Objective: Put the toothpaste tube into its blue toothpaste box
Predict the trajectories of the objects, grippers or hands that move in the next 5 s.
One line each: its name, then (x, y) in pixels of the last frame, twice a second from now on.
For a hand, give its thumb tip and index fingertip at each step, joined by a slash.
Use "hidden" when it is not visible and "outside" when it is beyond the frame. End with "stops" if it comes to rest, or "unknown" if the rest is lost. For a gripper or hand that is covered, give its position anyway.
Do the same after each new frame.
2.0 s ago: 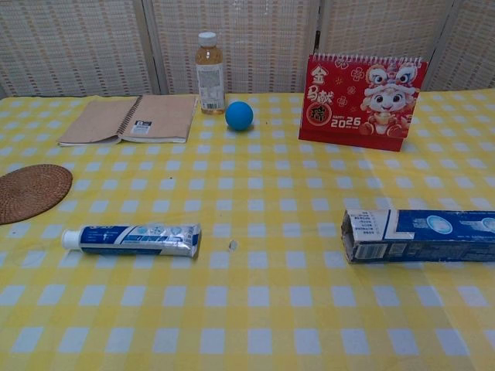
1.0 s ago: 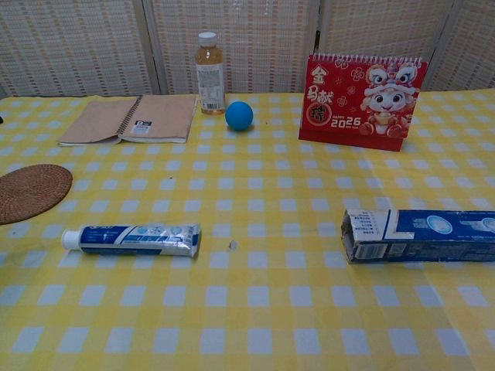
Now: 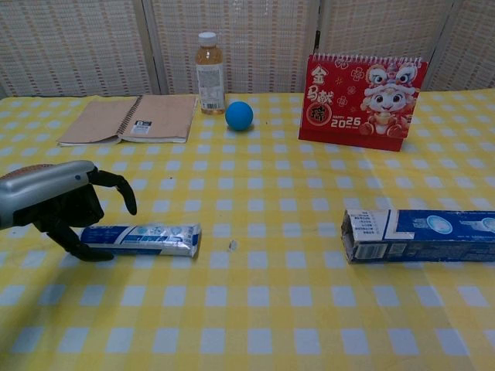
blue and white toothpaste tube: (132, 240) (132, 240) (132, 240) (133, 235) (142, 204) (137, 158) (124, 141) (117, 131) (111, 114) (111, 69) (132, 22)
blue toothpaste box: (427, 236) (427, 236) (427, 236) (427, 236) (427, 236) (427, 236) (427, 236) (427, 236) (425, 233) (393, 208) (337, 168)
left robot hand: (113, 257)/(134, 213) (132, 256)/(151, 219) (143, 256)/(161, 224) (149, 245)/(159, 221) (149, 209)/(153, 184) (130, 168)/(118, 117) (120, 150)/(108, 90) (113, 140)/(99, 78) (108, 123)/(90, 59) (103, 66)/(78, 21) (107, 5)/(81, 0)
right robot hand: outside outside outside outside outside (490, 218)/(478, 151) (463, 247)/(408, 184) (433, 260)/(387, 200) (422, 252)/(394, 207) (392, 228)/(375, 177) (338, 193)/(335, 134)

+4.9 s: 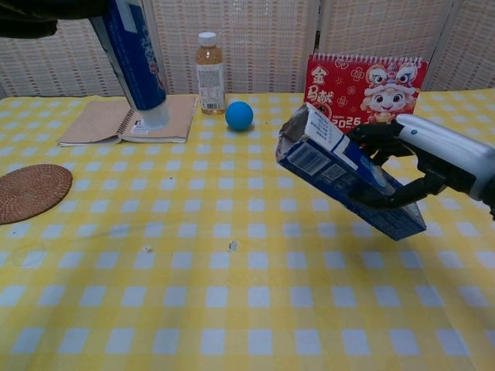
blue and white toothpaste tube: (125, 29) (155, 2) (167, 2) (183, 2) (190, 2) (199, 2) (189, 11) hidden hidden hidden hidden
blue toothpaste box: (350, 172) (291, 157) (256, 154) (235, 148) (230, 131) (232, 112) (228, 117) (227, 120) (245, 123) (313, 145) (363, 191)
left robot hand: (107, 5)/(81, 0) outside outside outside outside outside (166, 0)/(143, 0) (182, 6)/(149, 0) (147, 16)/(101, 0) (40, 111)/(54, 21) (3, 172)/(36, 70)
right robot hand: (350, 196)/(346, 138) (295, 184)/(295, 123) (258, 180)/(266, 121) (236, 172)/(250, 115) (230, 156)/(248, 101) (230, 140)/(253, 85) (227, 144)/(249, 87) (226, 146)/(247, 90) (245, 151)/(263, 91) (314, 172)/(314, 112) (360, 212)/(346, 162)

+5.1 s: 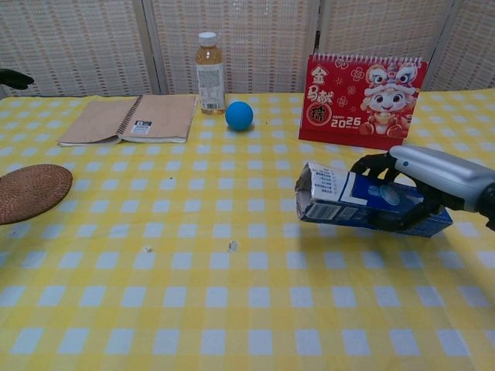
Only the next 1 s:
blue toothpaste box: (371, 201) (367, 212) (366, 216)
right robot hand: (368, 220)/(350, 173) (431, 193)/(396, 122) outside

